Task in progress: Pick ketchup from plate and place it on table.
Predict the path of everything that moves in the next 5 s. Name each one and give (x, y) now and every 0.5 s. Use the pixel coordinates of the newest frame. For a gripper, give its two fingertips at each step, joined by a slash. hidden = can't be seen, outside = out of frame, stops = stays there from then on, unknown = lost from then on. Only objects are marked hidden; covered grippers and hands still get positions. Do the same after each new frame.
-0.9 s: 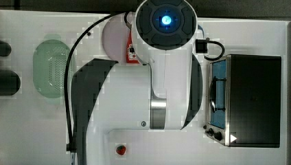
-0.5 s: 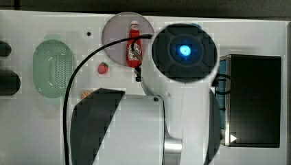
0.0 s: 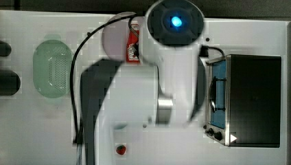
gripper: (166, 77)/(144, 57) (148, 70)/(128, 60) (150, 61)/(131, 58) (149, 50)/(131, 49) (146, 48)/(129, 48) (142, 45)/(130, 45) (144, 50)/(132, 49) (149, 39)/(134, 38) (170, 46)/(153, 43) (170, 84)/(156, 81) (163, 97)/(151, 94)

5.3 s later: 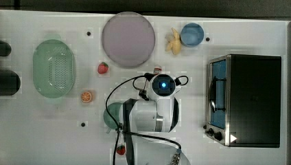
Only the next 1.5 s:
gripper: (163, 100)/(148, 97) (165, 87)/(146, 81) (170, 63)/(150, 48) (170, 53)/(147, 33)

